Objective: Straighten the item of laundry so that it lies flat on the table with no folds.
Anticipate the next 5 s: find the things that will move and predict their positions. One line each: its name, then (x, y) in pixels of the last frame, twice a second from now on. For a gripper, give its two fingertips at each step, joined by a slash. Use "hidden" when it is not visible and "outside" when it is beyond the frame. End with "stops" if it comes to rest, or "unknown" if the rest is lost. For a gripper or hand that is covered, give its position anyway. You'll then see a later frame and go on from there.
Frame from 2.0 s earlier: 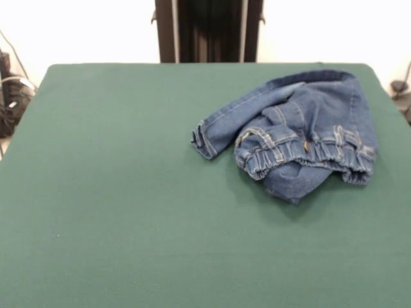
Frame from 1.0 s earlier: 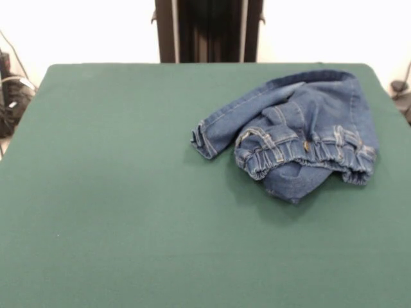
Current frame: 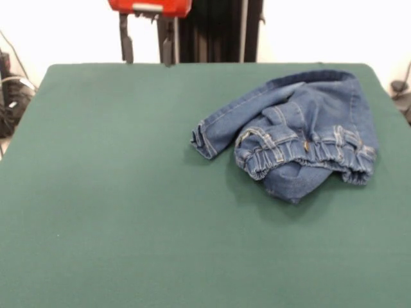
gripper: (167, 64)/(137, 61) (176, 96)/(147, 95) (186, 97)/(155, 100) (180, 90)/(150, 93) (214, 107)/(185, 112) (242, 115)/(213, 122) (273, 121)/(243, 130) (287, 120)/(258, 129) (307, 121)/(279, 130) (318, 127)/(291, 137) (316, 136)/(292, 145)

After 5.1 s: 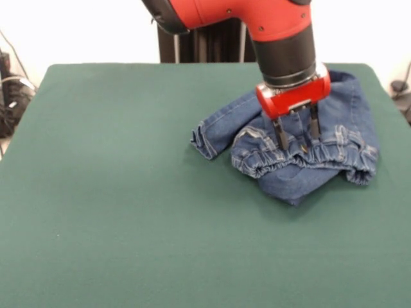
blue denim jeans: (299, 131) (298, 133) (299, 135) (299, 136) (299, 137) (299, 136) (298, 138) (296, 148) (281, 167) (237, 172) (209, 166)
gripper: (315, 137)/(291, 145) (309, 144)/(285, 152) (311, 154)/(288, 162) (311, 163)/(288, 171) (295, 169)/(293, 169) (294, 169)/(293, 169) (293, 160)/(293, 160) (290, 128)/(290, 128) (266, 113)/(266, 113) (199, 76)/(199, 76) (168, 60)/(168, 60)

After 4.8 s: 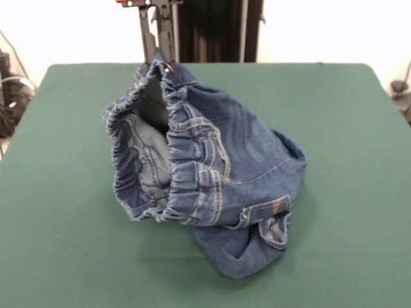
blue denim jeans: (207, 167) (212, 164) (138, 132) (138, 121) (157, 112) (179, 107) (214, 109) (236, 95) (238, 72) (253, 72) (267, 79)
gripper: (164, 62)/(163, 62) (172, 34)/(172, 34) outside outside outside outside outside outside outside outside outside

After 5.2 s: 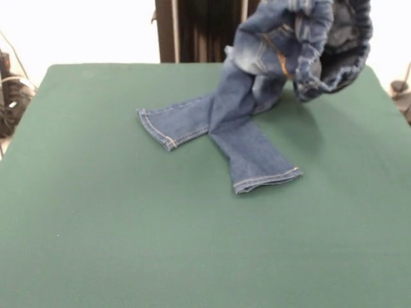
blue denim jeans: (272, 82) (294, 93) (303, 114) (312, 132) (320, 150) (319, 170) (307, 183) (303, 194) (302, 200) (302, 201) (300, 204)
gripper: outside outside outside outside outside (403, 118)/(403, 118) (358, 134)/(358, 134) (320, 154)/(319, 154) (308, 167)/(308, 167) (307, 170)/(307, 170) (308, 171)/(308, 171)

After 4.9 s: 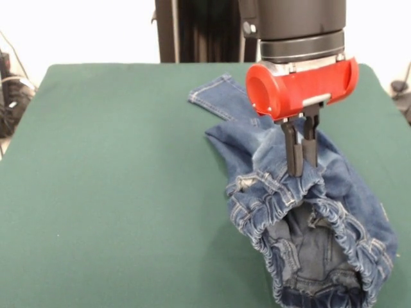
blue denim jeans: (302, 201) (294, 213) stops
gripper: (307, 171)/(307, 171) (332, 167)/(302, 177) (346, 168)/(315, 179) (302, 159)/(270, 167) (231, 127)/(197, 131) (215, 121)/(180, 126) (226, 123)/(194, 130) (210, 119)/(179, 126) (201, 123)/(170, 130) (198, 150)/(168, 157) (216, 155)/(189, 163)

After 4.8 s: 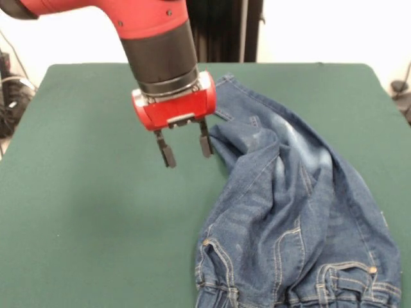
gripper: (203, 155)/(175, 163) (230, 152)/(204, 161) (234, 149)/(209, 158) (234, 151)/(210, 159) (236, 154)/(213, 163) (239, 157)/(218, 166) (238, 158)/(217, 167) (237, 158)/(217, 167) (237, 160)/(218, 168) (232, 163)/(229, 165) (230, 164)/(230, 164)

